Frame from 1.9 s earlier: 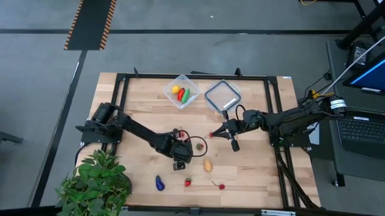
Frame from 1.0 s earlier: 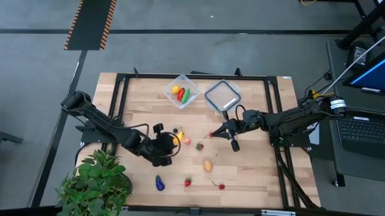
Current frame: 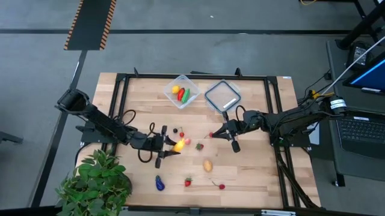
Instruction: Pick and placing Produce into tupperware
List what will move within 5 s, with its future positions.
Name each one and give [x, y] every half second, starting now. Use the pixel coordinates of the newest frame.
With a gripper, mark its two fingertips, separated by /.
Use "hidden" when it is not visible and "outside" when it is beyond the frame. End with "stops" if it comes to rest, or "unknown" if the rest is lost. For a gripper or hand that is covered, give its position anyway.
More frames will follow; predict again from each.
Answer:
yellow toy banana: [179, 145] [182, 132] [184, 109] [187, 93] [190, 93] [190, 93] [188, 94] [187, 96] stops
robot's left gripper: [182, 146]/[181, 152] [184, 133]/[185, 138] [185, 111]/[186, 115] [186, 92]/[188, 96] [190, 93]/[192, 97] [190, 95]/[192, 98] [188, 95]/[191, 98] [187, 94]/[192, 99] [182, 90]/[187, 96] [179, 113]/[181, 122] [167, 136]/[166, 147]
robot's right gripper: [212, 137]/[212, 136] [212, 137]/[212, 136] [212, 137]/[212, 136] [211, 134]/[211, 133] [211, 134]/[211, 133] [211, 134]/[211, 133] [211, 134]/[211, 133] [211, 134]/[211, 133] [211, 134]/[211, 133] [212, 135]/[211, 134] [211, 147]/[210, 146]

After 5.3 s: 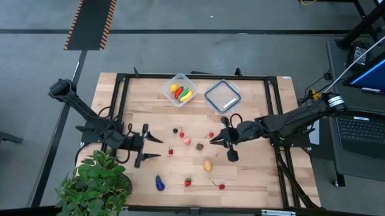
robot's right gripper: [210, 144]/[210, 143] [209, 155]/[209, 146] [205, 165]/[208, 156] [206, 165]/[212, 158] [205, 167]/[212, 161] [204, 170]/[210, 164] [204, 171]/[211, 164] [204, 169]/[209, 162] [202, 170]/[207, 162] stops

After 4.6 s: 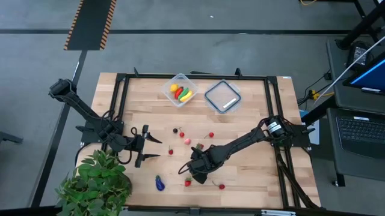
tan toy potato: hidden hidden hidden [202, 140] [215, 139] [227, 139] [233, 139] [229, 127] [215, 121] [199, 108] [183, 94]
robot's right gripper: [202, 168]/[206, 162] [199, 168]/[203, 161] [192, 157]/[195, 149] [200, 143]/[203, 135] [212, 146]/[212, 137] [224, 144]/[222, 135] [230, 145]/[227, 135] [225, 132]/[224, 123] [211, 126]/[212, 117] [193, 112]/[193, 105] [178, 92]/[177, 86]

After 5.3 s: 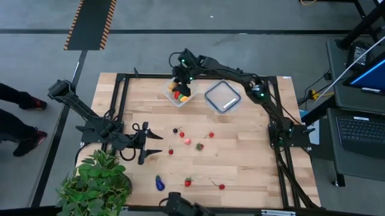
tan toy potato: [173, 86] [175, 89] [176, 92] [176, 92] [174, 98] [174, 98] hidden [174, 98] stops
robot's left gripper: [163, 139]/[162, 150] [163, 139]/[162, 150] [163, 139]/[162, 150] [163, 139]/[162, 150] [163, 139]/[162, 150] [165, 130]/[166, 141] [166, 127]/[167, 138] [166, 130]/[166, 141] [163, 137]/[163, 148] [159, 144]/[158, 155] [158, 146]/[157, 157]
robot's right gripper: [173, 91]/[173, 85] [176, 95]/[176, 90] [177, 97]/[178, 93] [175, 97]/[177, 92] [177, 95]/[177, 94] [179, 97]/[179, 97] [175, 120]/[175, 120] [174, 138]/[174, 137] [173, 155]/[172, 155] [167, 170]/[167, 169] [188, 157]/[188, 156]

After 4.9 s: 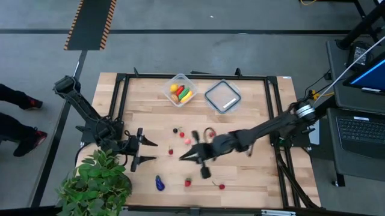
robot's left gripper: [158, 146]/[157, 158] [160, 141]/[160, 152] [164, 141]/[163, 152] [168, 147]/[168, 158] [172, 145]/[169, 155] [172, 146]/[166, 154] [175, 148]/[169, 155] [174, 148]/[168, 153] [172, 147]/[167, 152] [170, 148]/[169, 151] [170, 148]/[170, 148]
robot's right gripper: [181, 160]/[181, 159] [210, 150]/[210, 149] [212, 140]/[212, 139] stops

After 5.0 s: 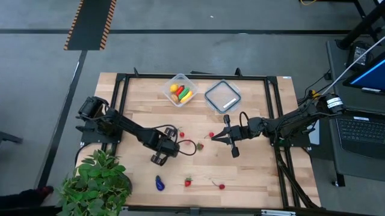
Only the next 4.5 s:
red toy cherry: hidden [176, 148] [171, 140] [169, 141] [170, 141] [174, 136] [182, 113] [183, 95] hidden hidden
robot's left gripper: [170, 148]/[170, 148] [172, 148]/[172, 148] [167, 139]/[167, 139] [168, 143]/[168, 143] [169, 141]/[169, 141] [175, 141]/[175, 141] [183, 116]/[183, 116] [182, 97]/[182, 97] [173, 90]/[173, 90] [168, 89]/[168, 89]

